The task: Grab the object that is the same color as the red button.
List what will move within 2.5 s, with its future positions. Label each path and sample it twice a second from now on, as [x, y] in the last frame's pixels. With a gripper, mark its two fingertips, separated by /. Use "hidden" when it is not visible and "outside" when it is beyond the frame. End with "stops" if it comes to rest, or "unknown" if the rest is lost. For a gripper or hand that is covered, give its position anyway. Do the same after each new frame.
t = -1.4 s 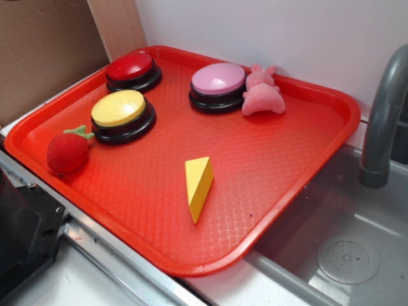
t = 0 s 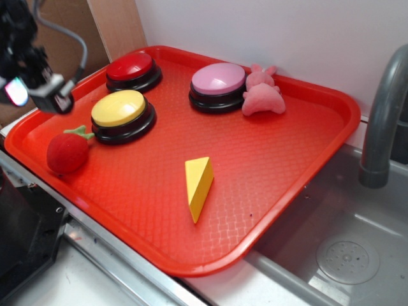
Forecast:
red plush strawberry: [69, 151] [69, 151] [69, 152] [69, 146] [82, 103] [106, 59]
robot's right gripper: [27, 104]/[64, 111] [52, 146]/[90, 155] [57, 155]/[91, 163] [62, 157]/[88, 163] [76, 106]/[102, 109] [107, 59]/[133, 60]

